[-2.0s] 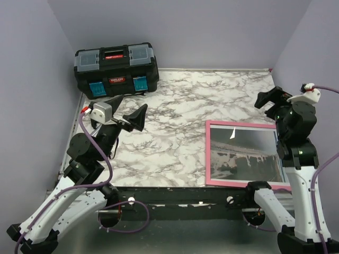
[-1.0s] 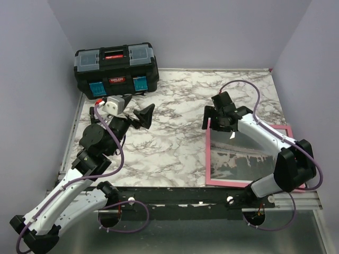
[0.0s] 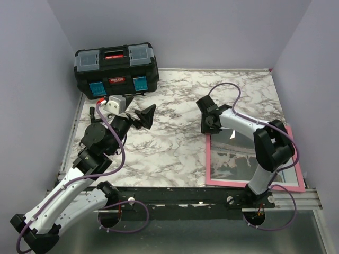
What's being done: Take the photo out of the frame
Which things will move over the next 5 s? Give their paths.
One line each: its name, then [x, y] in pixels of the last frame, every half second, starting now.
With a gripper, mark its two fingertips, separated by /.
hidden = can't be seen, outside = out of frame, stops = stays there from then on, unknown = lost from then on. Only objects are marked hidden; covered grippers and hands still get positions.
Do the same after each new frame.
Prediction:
pink picture frame: [251, 155] [251, 155] [247, 152] [247, 152] [247, 152] [247, 152] [243, 149] [223, 135] [216, 132] stops
robot's left gripper: [134, 97]/[155, 104] [140, 98]/[161, 105] [136, 99]/[157, 102] [126, 98]/[147, 98] [127, 98]/[148, 98] [132, 99]/[152, 100] [133, 99]/[153, 100] [130, 99]/[150, 99] [121, 98]/[142, 96] stops
robot's right gripper: [205, 133]/[211, 133] [206, 134]/[210, 134] [199, 131]/[202, 131] [185, 133]/[185, 133] [191, 130]/[203, 128] [200, 133]/[208, 133] [203, 133]/[204, 133] [175, 140]/[178, 138] [173, 146]/[183, 139] [173, 117]/[187, 123] [175, 119]/[184, 126]

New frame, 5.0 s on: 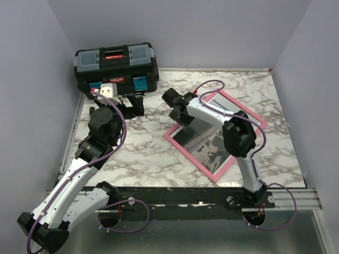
pink picture frame: [216, 132] [216, 132] [213, 127] [210, 122] [207, 119] [204, 120] [202, 119] [200, 118] [197, 116] [183, 115] [174, 114]
robot's left gripper: [120, 98]/[141, 96] [120, 98]/[142, 96] [121, 98]/[143, 96] [132, 117]/[149, 113] [158, 139]/[169, 136] [164, 142]/[173, 138] [170, 138]/[172, 137] [168, 136]/[170, 135] [163, 132]/[166, 131] [147, 123]/[150, 123] [138, 118]/[142, 120]
robot's right gripper: [175, 120]/[183, 126] [176, 121]/[182, 127] [179, 124]/[179, 125] [179, 125]/[180, 126] [173, 126]/[174, 127] [170, 126]/[171, 127] [171, 127]/[172, 127] [172, 121]/[189, 120] [177, 147]/[194, 136] [186, 119]/[205, 118] [183, 87]/[201, 93]

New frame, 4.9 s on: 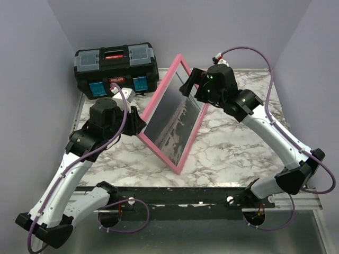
pink picture frame: [175, 115] [170, 107] [177, 109] [185, 117] [184, 126] [183, 131] [181, 134] [173, 137] [169, 138] stops
robot's left gripper: [140, 122]/[145, 123] [140, 110]/[144, 113] [150, 121]/[154, 124] [164, 132]/[167, 136] [165, 151]/[167, 154] [164, 156]/[166, 158] [154, 140]/[167, 153] [149, 125]/[167, 133] [131, 132]/[148, 128] [128, 149]/[141, 140] [127, 146]/[138, 135]
robot's right gripper: [182, 89]/[200, 94] [192, 91]/[210, 97] [207, 90]/[227, 94] [201, 102]/[215, 113] [205, 128]/[209, 135] [202, 138]/[203, 140] [202, 147]/[203, 150] [188, 158]/[192, 164] [186, 165]/[198, 168] [198, 125]/[214, 127] [206, 126]/[217, 126]

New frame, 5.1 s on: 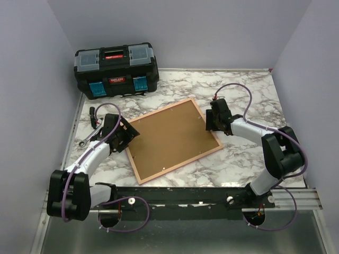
pink picture frame: [169, 138] [169, 138] [172, 132] stops
orange-handled screwdriver: hidden hidden hidden [90, 152] [90, 152] [90, 152] [90, 152] [90, 152] [91, 152] [101, 148] [131, 126]
robot's left gripper: [127, 145]/[138, 134] [128, 144]/[139, 133] [120, 129]/[133, 120] [113, 130]/[124, 118] [100, 126]/[112, 114] [103, 127]/[118, 116] [95, 158]/[99, 141] [94, 164]/[88, 147] [94, 160]/[88, 149] [92, 155]/[91, 154] [127, 122]/[128, 121]
robot's right gripper: [208, 126]/[218, 126] [208, 128]/[215, 129] [214, 135]/[217, 135] [211, 137]/[220, 139] [206, 135]/[219, 137] [203, 135]/[217, 137] stops

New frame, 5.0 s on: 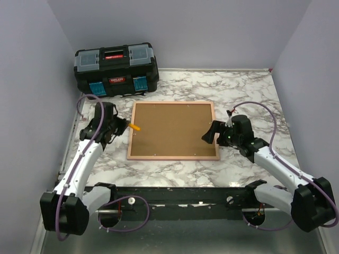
orange-handled screwdriver: [131, 125] [174, 122] [173, 129] [171, 128] [170, 129] [174, 130] [170, 130] [162, 129] [162, 128] [162, 128] [166, 127]
robot's left gripper: [126, 123]/[127, 122] [174, 118]/[175, 117] [174, 126]/[175, 126] [172, 127]/[172, 127] [170, 130]/[174, 124] [173, 128]/[176, 124] [170, 127]/[171, 126] [163, 127]/[163, 126] stops
robot's right gripper: [203, 137]/[217, 139] [191, 143]/[200, 144] [162, 140]/[173, 137] [167, 132]/[175, 133] [170, 134]/[172, 134] [175, 134]/[178, 133] [170, 134]/[183, 132] [164, 132]/[174, 132] [162, 130]/[168, 129] [162, 129]/[167, 128] [162, 128]/[164, 128]

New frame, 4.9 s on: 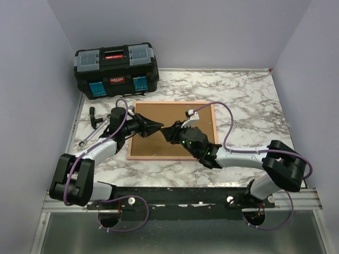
pink picture frame: [173, 130] [173, 130] [173, 130] [173, 130] [173, 130] [173, 131] [171, 132] [168, 136] stops
orange-handled screwdriver: [162, 128] [182, 126] hidden [211, 119] [212, 119] [213, 122] [213, 126] [213, 131] stops
robot's left gripper: [163, 125]/[163, 124] [158, 128]/[161, 119] [174, 134]/[179, 129] [184, 150]/[188, 147] [185, 154]/[188, 150] [184, 156]/[188, 152] stops
robot's right gripper: [162, 128]/[165, 128] [178, 126]/[181, 126] [208, 117]/[211, 118] [210, 118]/[213, 118] [212, 119]/[215, 119] [211, 125]/[214, 125] [210, 129]/[213, 129] [210, 134]/[213, 134] [206, 129]/[209, 130] [209, 129]/[212, 129] [210, 134]/[213, 134]

